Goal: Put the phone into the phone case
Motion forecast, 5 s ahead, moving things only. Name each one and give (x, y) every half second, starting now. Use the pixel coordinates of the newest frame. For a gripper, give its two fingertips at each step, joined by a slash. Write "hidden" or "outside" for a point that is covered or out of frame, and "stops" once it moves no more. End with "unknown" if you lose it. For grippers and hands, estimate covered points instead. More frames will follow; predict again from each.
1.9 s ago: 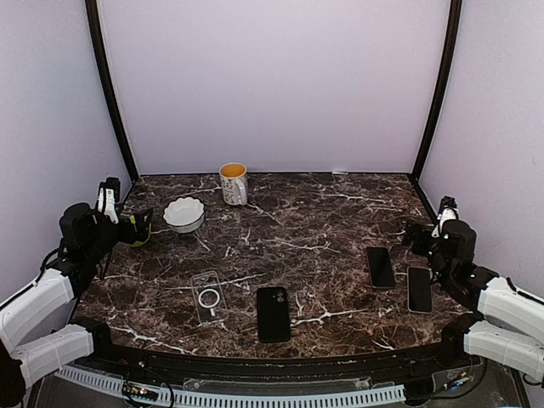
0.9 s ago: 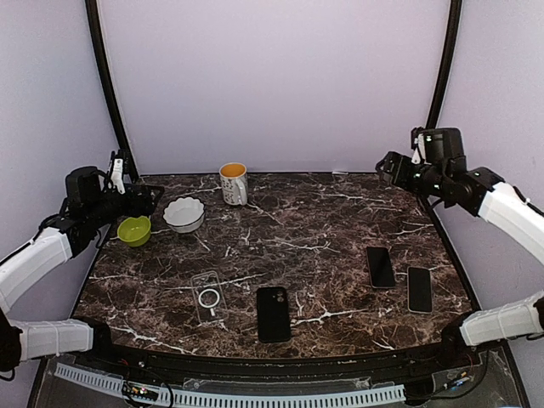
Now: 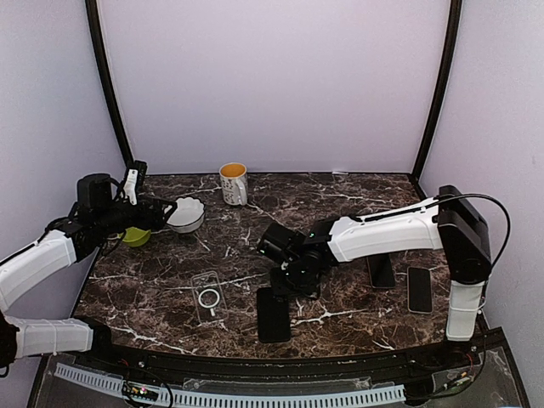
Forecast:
black phone case: (273, 314) (276, 314) (299, 293) (308, 281) stops
black phone with silver edge: (381, 267) (381, 267) (381, 267) (381, 267) (381, 267) (381, 267) (380, 267) (374, 262) (327, 266) (304, 275) (307, 277)
robot's right gripper: (278, 295)/(291, 294) (289, 297)/(289, 297) (323, 267)/(323, 267) (320, 264)/(321, 264) (328, 247)/(362, 246) (368, 258)/(400, 260) (366, 266)/(395, 267) (369, 263)/(391, 264) (309, 249)/(335, 250) (291, 268)/(318, 268) (294, 270)/(320, 268)

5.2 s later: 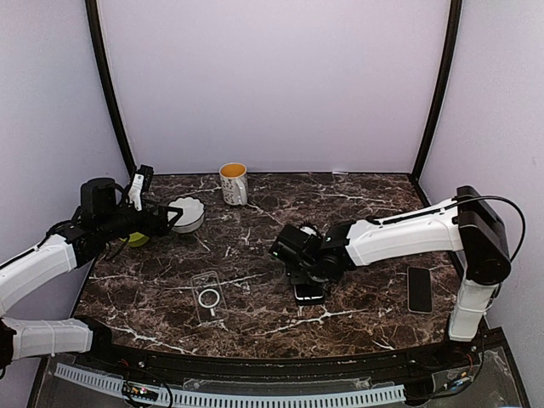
black phone with silver edge: (307, 275) (291, 246) (263, 188) (252, 188) (246, 186) (240, 181) (239, 179) (233, 166) (230, 153) (233, 142) (230, 112)
robot's left gripper: (159, 205)/(182, 212) (170, 204)/(188, 212) (206, 182)/(209, 197) (216, 188)/(224, 196) (224, 191)/(225, 191) (212, 183)/(213, 184) (205, 179)/(204, 181) (194, 169)/(193, 171) (197, 164)/(196, 166) (192, 153)/(191, 155) (198, 131)/(197, 132)
robot's right gripper: (294, 269)/(320, 267) (274, 243)/(299, 231) (256, 206)/(274, 178) (240, 208)/(256, 177) (236, 206)/(252, 174) (261, 189)/(290, 149) (277, 198)/(287, 162) (272, 201)/(277, 172) (258, 180)/(259, 170) (253, 184)/(254, 162) (237, 132)/(242, 114)

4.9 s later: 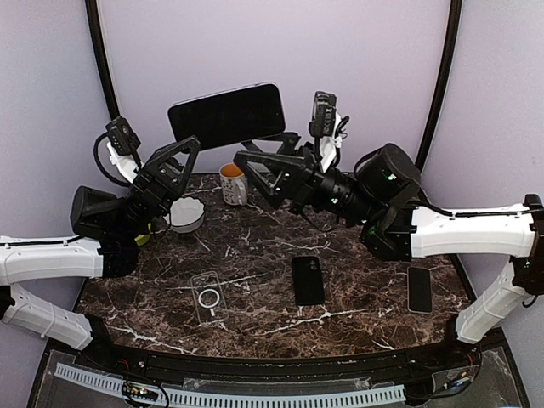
black phone with silver edge: (227, 116) (240, 100) (253, 102) (270, 98) (282, 88) (276, 91) (285, 114) (270, 151) (254, 153) (250, 144) (249, 145)
robot's left gripper: (197, 137)/(196, 139) (207, 121)/(205, 123) (220, 123)/(219, 124) (237, 124)/(235, 126) (253, 118)/(251, 119) (252, 125)/(245, 140) (215, 131)/(214, 177) (265, 181)/(266, 192) (257, 176)/(258, 179) (250, 163)/(252, 165) (248, 161)/(250, 162)
robot's right gripper: (238, 156)/(243, 136) (238, 119)/(241, 109) (239, 116)/(240, 111) (254, 103)/(259, 92) (270, 83)/(274, 75) (258, 88)/(259, 86) (266, 127)/(266, 122) (250, 179)/(249, 175) (251, 177)/(267, 136) (218, 131)/(264, 120) (219, 133)/(266, 127)

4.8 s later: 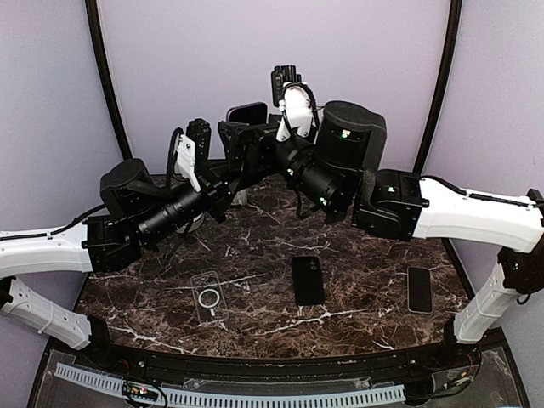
black phone with silver edge: (248, 144) (252, 149) (273, 188) (302, 250) (307, 275) (308, 276) (308, 278) stops
robot's left gripper: (249, 162)/(250, 163) (248, 163)/(250, 165) (228, 176)/(258, 202) (205, 187)/(234, 207) (200, 200)/(226, 221) stops
robot's right gripper: (219, 126)/(268, 119) (224, 140)/(259, 135) (262, 163)/(294, 162) (288, 243)/(317, 240) (292, 260)/(319, 260) (293, 262)/(320, 261) (292, 267)/(318, 265) (292, 272)/(319, 271) (290, 273)/(319, 270) (287, 274)/(319, 267) (290, 288)/(304, 283)

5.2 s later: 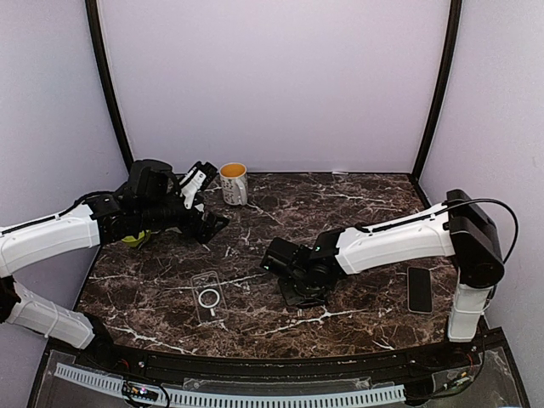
black phone case: (306, 282) (306, 282) (306, 282) (306, 282) (306, 282) (306, 282) (306, 282) (302, 276) (262, 211) (245, 181) (242, 181)
black phone with silver edge: (306, 281) (306, 281) (306, 281) (306, 281) (306, 281) (306, 281) (306, 281) (302, 276) (262, 210) (245, 181) (242, 181)
robot's left gripper: (202, 200)/(227, 222) (202, 200)/(227, 222) (202, 200)/(227, 223) (202, 201)/(227, 223) (202, 201)/(227, 223) (202, 201)/(227, 223) (202, 201)/(227, 224) (202, 201)/(227, 224) (204, 172)/(222, 189) (218, 163)/(228, 173) (227, 166)/(228, 167)
robot's right gripper: (295, 292)/(299, 290) (298, 294)/(298, 294) (302, 293)/(302, 293) (318, 274)/(320, 273) (305, 282)/(332, 276) (291, 289)/(325, 284) (292, 293)/(322, 286) (292, 292)/(319, 285) (249, 225)/(281, 211) (231, 203)/(266, 185) (227, 203)/(261, 184)

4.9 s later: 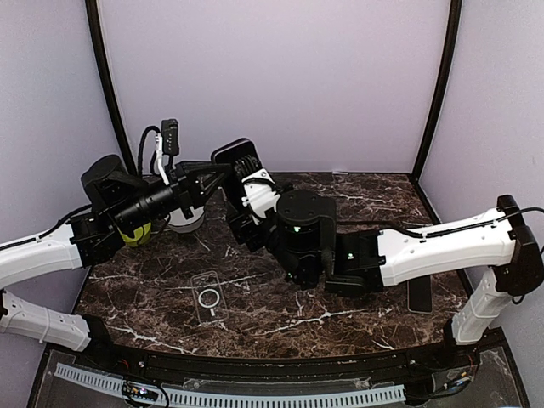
black phone case: (242, 180) (242, 183) (239, 210) (241, 231) (243, 232) (245, 227) (246, 222) (246, 211) (263, 202) (298, 231) (313, 252)
black phone with silver edge: (242, 180) (242, 183) (239, 210) (241, 231) (243, 232) (245, 227) (246, 222) (246, 211) (263, 202) (298, 231) (313, 252)
robot's left gripper: (227, 166)/(228, 167) (228, 170)/(230, 171) (224, 196)/(224, 201) (228, 218)/(227, 223) (229, 205)/(226, 228) (227, 193)/(224, 224) (227, 199)/(226, 202) (223, 188)/(223, 191) (216, 163)/(228, 184) (188, 176)/(217, 192) (191, 192)/(219, 210)
robot's right gripper: (228, 203)/(262, 184) (226, 211)/(267, 182) (253, 214)/(269, 179) (240, 218)/(241, 211) (242, 217)/(242, 212) (248, 207)/(248, 202) (248, 204)/(249, 200) (257, 230)/(260, 219) (272, 217)/(273, 215) (307, 242)/(309, 242) (318, 261)/(320, 262)

